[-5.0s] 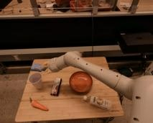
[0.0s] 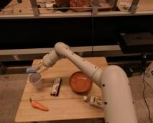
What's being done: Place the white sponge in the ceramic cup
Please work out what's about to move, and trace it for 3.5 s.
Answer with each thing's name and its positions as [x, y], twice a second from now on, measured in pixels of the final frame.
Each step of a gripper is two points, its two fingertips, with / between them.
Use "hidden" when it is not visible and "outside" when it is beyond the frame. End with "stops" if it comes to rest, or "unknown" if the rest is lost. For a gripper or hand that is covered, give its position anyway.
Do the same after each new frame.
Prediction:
light blue sponge: [33, 70] [32, 71] [31, 72] [31, 73] [33, 75] [34, 75] [36, 76] [37, 76]
robot's right gripper: [36, 71]/[36, 69] [36, 71]/[36, 69] [35, 72]/[34, 71] [37, 74]/[35, 72] [38, 74]/[37, 73] [41, 78]/[35, 72] [45, 81]/[32, 69] [45, 80]/[33, 68]

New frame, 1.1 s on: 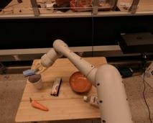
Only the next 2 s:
light blue sponge: [31, 73] [31, 74] [33, 75] [35, 75] [36, 76]
robot's right gripper: [35, 73]/[34, 71] [37, 74]/[35, 72] [38, 75]/[37, 73] [42, 79]/[34, 72] [45, 80]/[33, 68]

